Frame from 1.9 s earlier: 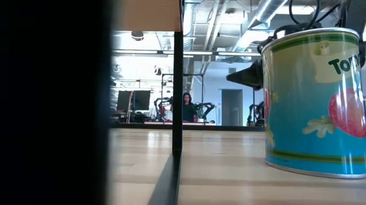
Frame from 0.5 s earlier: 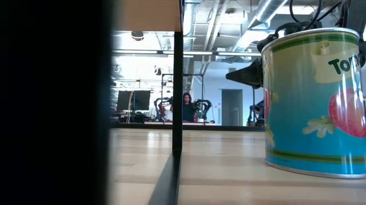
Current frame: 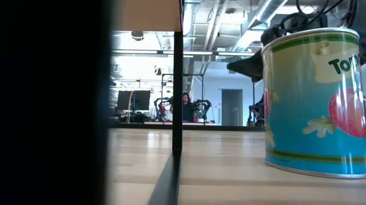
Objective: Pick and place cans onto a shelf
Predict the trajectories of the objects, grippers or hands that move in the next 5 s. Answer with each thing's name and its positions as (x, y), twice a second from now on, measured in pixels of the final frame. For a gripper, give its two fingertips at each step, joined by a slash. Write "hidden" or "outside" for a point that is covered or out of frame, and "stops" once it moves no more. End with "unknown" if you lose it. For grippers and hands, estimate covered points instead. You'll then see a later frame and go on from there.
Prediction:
small orange and white can: hidden hidden hidden hidden hidden hidden (251, 99) (198, 109) (144, 120) (134, 122) (134, 122)
right gripper: (227, 67)/(228, 67) (232, 65)/(234, 65) (245, 60)/(257, 61) (267, 80)/(275, 81) (289, 100)/(294, 100) (285, 99)/(288, 99) (257, 89)/(260, 89) (201, 99)/(205, 99) (145, 110)/(150, 109) (150, 77)/(152, 76) (176, 70)/(178, 70)

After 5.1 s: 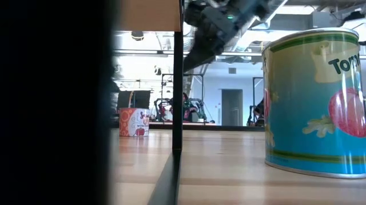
right gripper: (181, 71)/(183, 71) (199, 59)/(200, 59) (199, 58)/(201, 58) (201, 60)/(202, 60) (202, 61)/(203, 61) (201, 61)/(202, 61) (202, 59)/(203, 59) (203, 56)/(204, 56) (203, 56)/(204, 56) stops
left gripper: (110, 92)/(119, 91) (128, 111)/(134, 108) (132, 114)/(136, 112) outside outside outside outside outside outside outside outside

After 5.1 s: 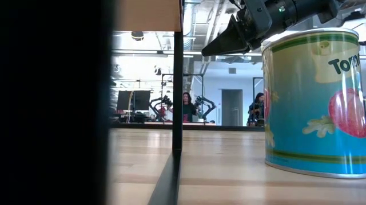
blue and green tomato can: (316, 103) (316, 103) (316, 103) (316, 103) (310, 103) (273, 102) (214, 90) (171, 89) (160, 99) (149, 110) (147, 112)
right gripper: (202, 53)/(203, 53) (202, 47)/(203, 47) (214, 11)/(217, 12) (291, 13)/(279, 12) (346, 20)/(323, 18) (300, 48)/(284, 50) (218, 60)/(220, 62) (174, 64)/(176, 65) (163, 76)/(165, 77) (151, 88)/(154, 88) (146, 58)/(149, 59)

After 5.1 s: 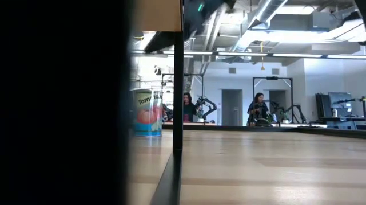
right gripper: (145, 50)/(148, 51) (193, 46)/(194, 46) (210, 38)/(212, 38) (214, 52)/(216, 52) (217, 66)/(218, 66) (217, 72)/(218, 72) stops
left gripper: outside (127, 74)/(136, 72) (147, 95)/(152, 91) outside outside outside outside outside outside outside outside

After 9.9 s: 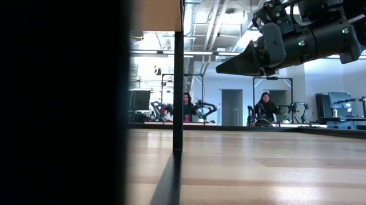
right gripper: (216, 69)/(217, 69) (216, 69)/(217, 69) (216, 69)/(217, 69) (215, 68)/(216, 68) (224, 65)/(225, 65) (250, 60)/(251, 60) (266, 57)/(267, 57) (274, 56)/(275, 56) (280, 56)/(281, 56) stops

